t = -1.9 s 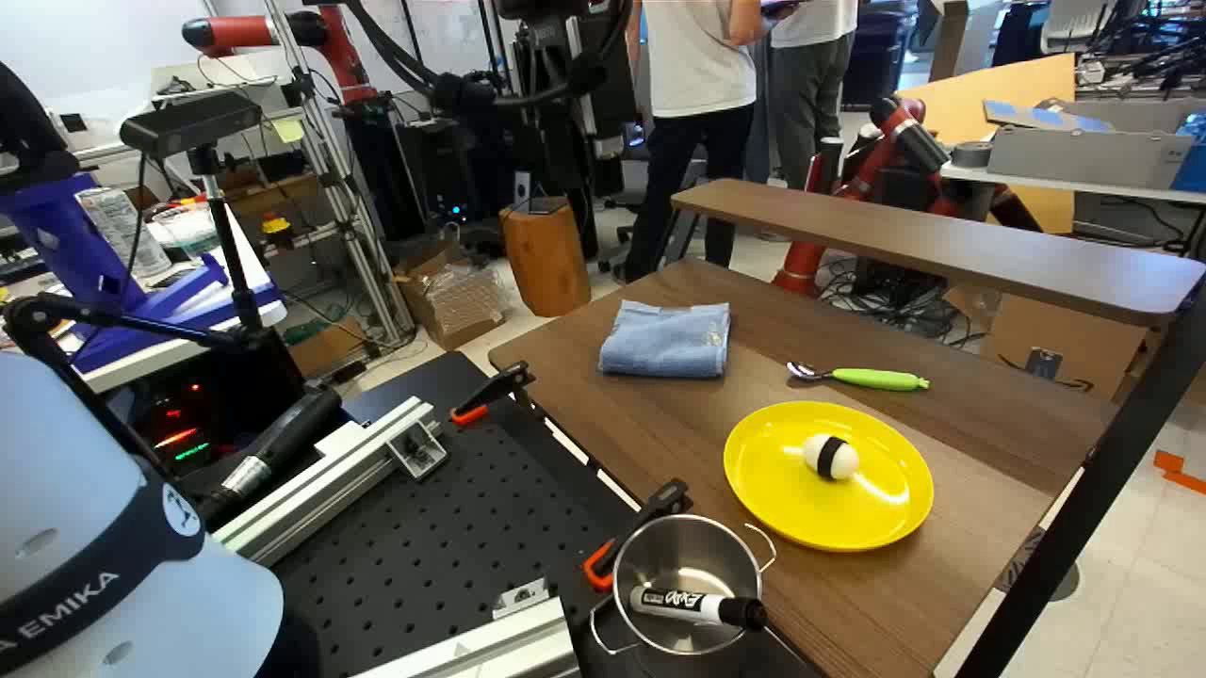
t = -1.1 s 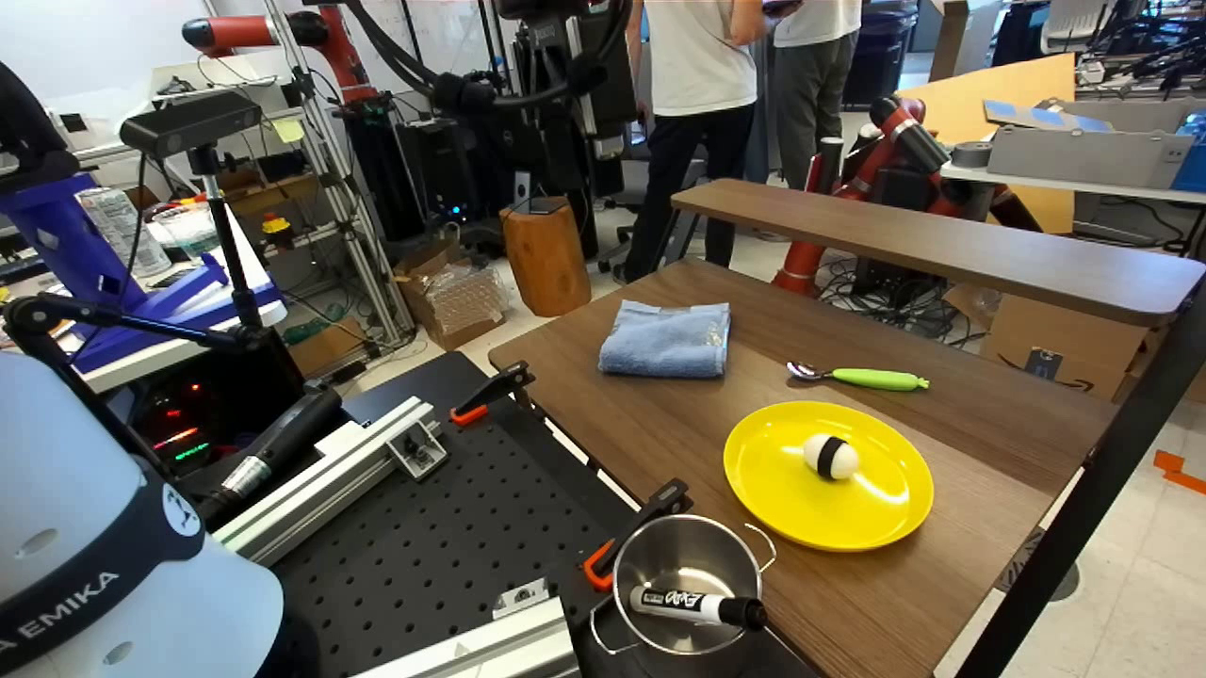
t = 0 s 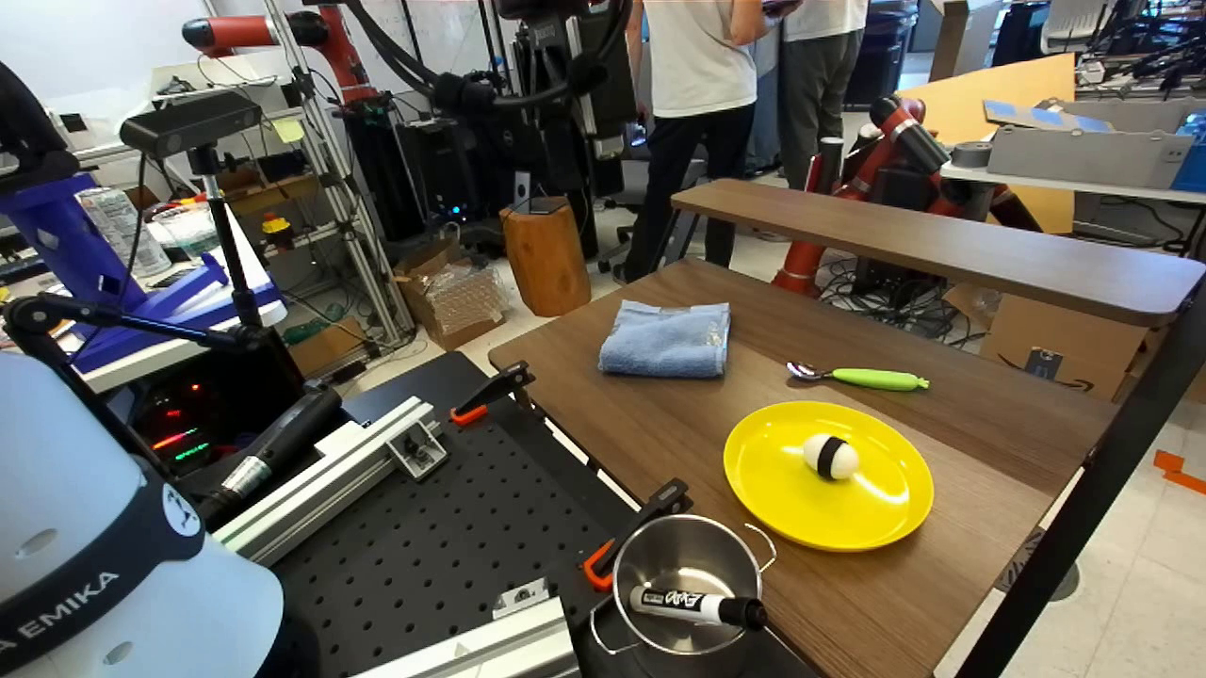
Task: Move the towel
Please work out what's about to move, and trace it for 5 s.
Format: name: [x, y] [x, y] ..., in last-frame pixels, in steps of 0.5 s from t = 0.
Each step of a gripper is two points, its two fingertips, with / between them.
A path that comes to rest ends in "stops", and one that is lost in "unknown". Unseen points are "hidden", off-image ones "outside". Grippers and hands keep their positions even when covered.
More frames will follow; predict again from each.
gripper: [613, 192]/[570, 177] [613, 192]/[570, 177] [613, 192]/[570, 177] [613, 192]/[570, 177] [613, 192]/[569, 177] [618, 193]/[577, 179] [642, 207]/[604, 189] [670, 214]/[634, 195] [690, 235]/[655, 216] [691, 263]/[658, 244] [688, 295]/[656, 276]

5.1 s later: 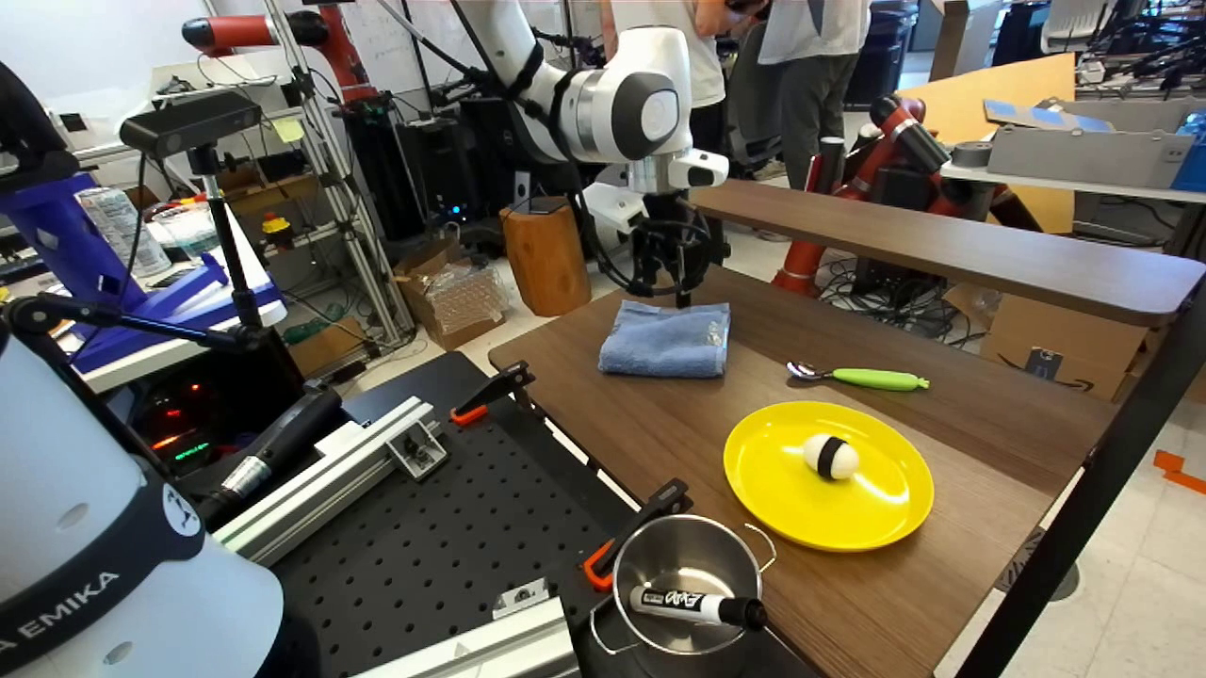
folded blue towel: [667, 341] [665, 342] [663, 342] [664, 346] [677, 364] [691, 382] [708, 398] [728, 413] stops
yellow plate: [827, 476] [827, 476] [827, 476] [828, 477] [835, 481] [841, 484] [864, 494] [902, 509] [914, 514] stops
white toy sushi with black band: [831, 458] [831, 458] [831, 458] [832, 458] [839, 462] [845, 465] [865, 473] [896, 484] [906, 488] stops
gripper: [683, 305]/[651, 286] [675, 335]/[644, 314] [675, 341]/[645, 321] [673, 354]/[642, 333] [671, 360]/[641, 337] [688, 387]/[662, 354] [730, 410]/[709, 365] [748, 427]/[733, 375] [746, 416]/[731, 364] [727, 364]/[710, 315] [700, 327]/[682, 278]

